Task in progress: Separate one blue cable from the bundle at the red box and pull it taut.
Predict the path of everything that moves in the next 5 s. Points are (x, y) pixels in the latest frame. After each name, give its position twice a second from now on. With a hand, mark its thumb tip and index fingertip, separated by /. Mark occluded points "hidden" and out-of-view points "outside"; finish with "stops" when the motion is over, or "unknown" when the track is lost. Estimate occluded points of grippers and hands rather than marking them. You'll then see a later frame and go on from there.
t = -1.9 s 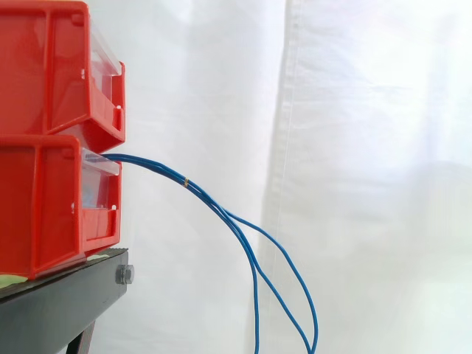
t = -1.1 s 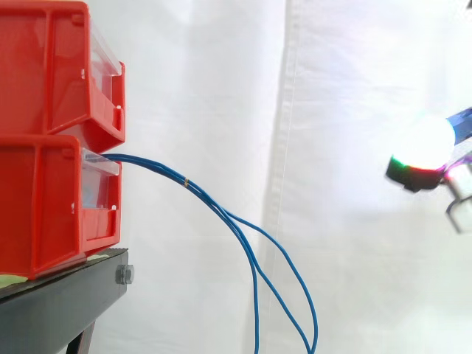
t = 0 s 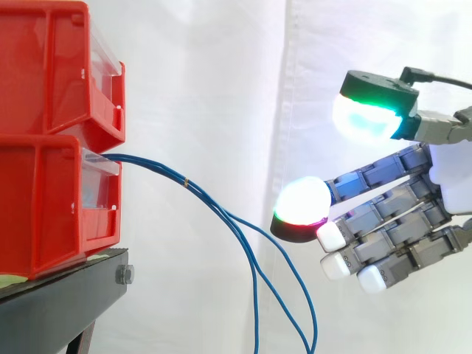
five-fingered robot hand: (350, 125)/(291, 199) (316, 153)/(265, 215) (269, 173)/(214, 240) (258, 186)/(200, 252) (244, 193)/(186, 255) (232, 171)/(177, 224) (227, 168)/(176, 215) (225, 178)/(178, 225) (222, 176)/(179, 222) (220, 170)/(180, 211) (218, 167)/(178, 205)

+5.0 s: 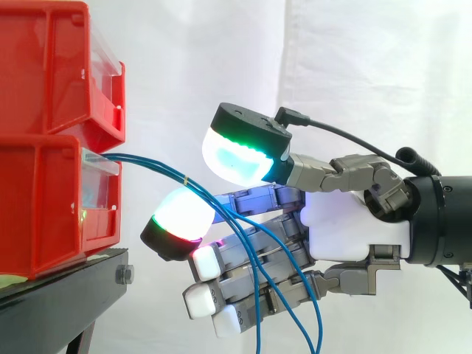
blue cable: (217, 206) (220, 204) (219, 204) (214, 207) (214, 207) (218, 205) (223, 203) (231, 199) (241, 195) (239, 195) (237, 198)
blue cable with yellow tape: (243, 218) (249, 215) (248, 216) (242, 220) (242, 221) (245, 218) (249, 215) (259, 208) (268, 201) (266, 203) (260, 209)
blue cable: (232, 221) (236, 220) (235, 220) (230, 222) (229, 222) (234, 220) (239, 218) (247, 214) (257, 210) (254, 210) (249, 214)
five-fingered robot hand: (218, 167)/(178, 205) (216, 167)/(178, 203) (218, 163)/(177, 202) (215, 182)/(172, 223) (211, 171)/(166, 214) (208, 168)/(166, 206) (205, 169)/(168, 200) (205, 170)/(175, 190) (208, 159)/(183, 184) (204, 162)/(186, 185) (207, 169)/(189, 189)

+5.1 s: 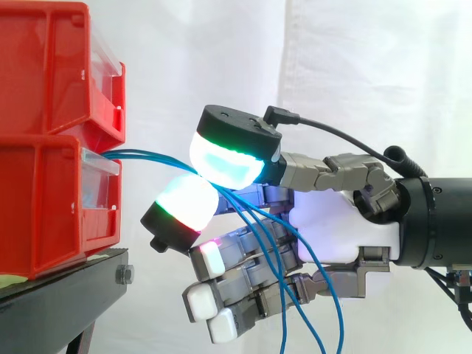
blue cable: (237, 198) (251, 193) (266, 187) (267, 186) (267, 185) (267, 187) (271, 184) (272, 183) stops
blue cable with yellow tape: (259, 210) (271, 203) (288, 196) (288, 193) (288, 189) (286, 192) (291, 189) (292, 188) (293, 188) stops
blue cable: (248, 215) (264, 209) (283, 202) (284, 200) (285, 198) (285, 199) (289, 198) (291, 197) (292, 197) stops
five-fingered robot hand: (207, 170)/(190, 190) (223, 170)/(207, 186) (249, 163)/(229, 185) (232, 157)/(230, 184) (237, 161)/(231, 182) (249, 172)/(231, 182) (251, 160)/(232, 180) (247, 158)/(233, 180) (243, 157)/(235, 180) stops

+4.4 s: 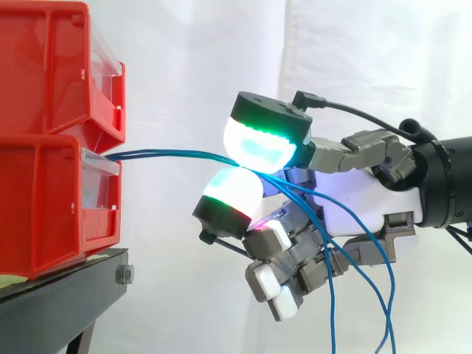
five-fingered robot hand: (240, 156)/(236, 181) (242, 156)/(237, 181) (243, 156)/(239, 181) (244, 156)/(240, 181) (242, 152)/(241, 179) (241, 155)/(242, 180) (242, 142)/(237, 181) (237, 150)/(239, 181) (237, 153)/(239, 181) stops

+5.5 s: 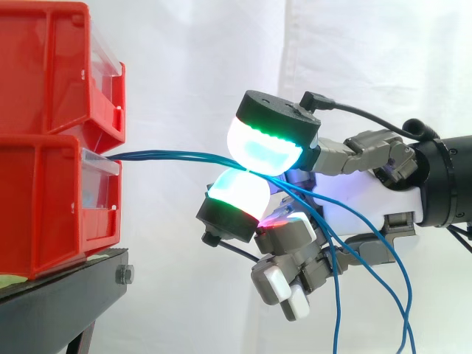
blue cable: (277, 183) (277, 187) (279, 180) (279, 178) (280, 183) (281, 188) (277, 189) (274, 190) (270, 191) (270, 187) (276, 187)
blue cable with yellow tape: (302, 191) (296, 195) (301, 187) (301, 191) (302, 193) (302, 196) (299, 201) (296, 205) stops
blue cable: (300, 201) (294, 201) (299, 196) (299, 195) (299, 199) (299, 203) (298, 206) (298, 209) (297, 211) (302, 214) (289, 216)
five-fingered robot hand: (244, 158)/(242, 182) (260, 173)/(243, 181) (255, 159)/(243, 179) (253, 141)/(243, 179) (249, 151)/(243, 181) (246, 160)/(242, 182) (247, 165)/(239, 182) (249, 170)/(236, 183) (246, 172)/(232, 184) (250, 177)/(234, 183) (257, 169)/(235, 182)

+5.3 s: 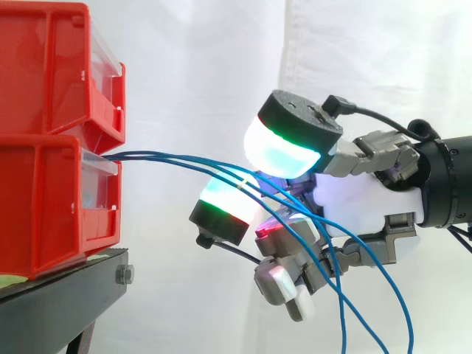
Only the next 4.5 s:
blue cable: (280, 190) (282, 188) (280, 188) (278, 187) (294, 196) (316, 198) (314, 193) (309, 176) stops
blue cable with yellow tape: (296, 209) (258, 216) (245, 217) (239, 218) (239, 218) (237, 218) stops
blue cable: (275, 215) (243, 233) (230, 238) (224, 239) (224, 239) (221, 239) stops
five-fingered robot hand: (259, 159)/(234, 183) (240, 154)/(237, 182) (238, 158)/(238, 182) (239, 161)/(238, 182) (266, 176)/(269, 198) (298, 186)/(302, 208) (293, 179)/(297, 200) (280, 154)/(281, 175) (281, 156)/(283, 177) (282, 157)/(283, 178)

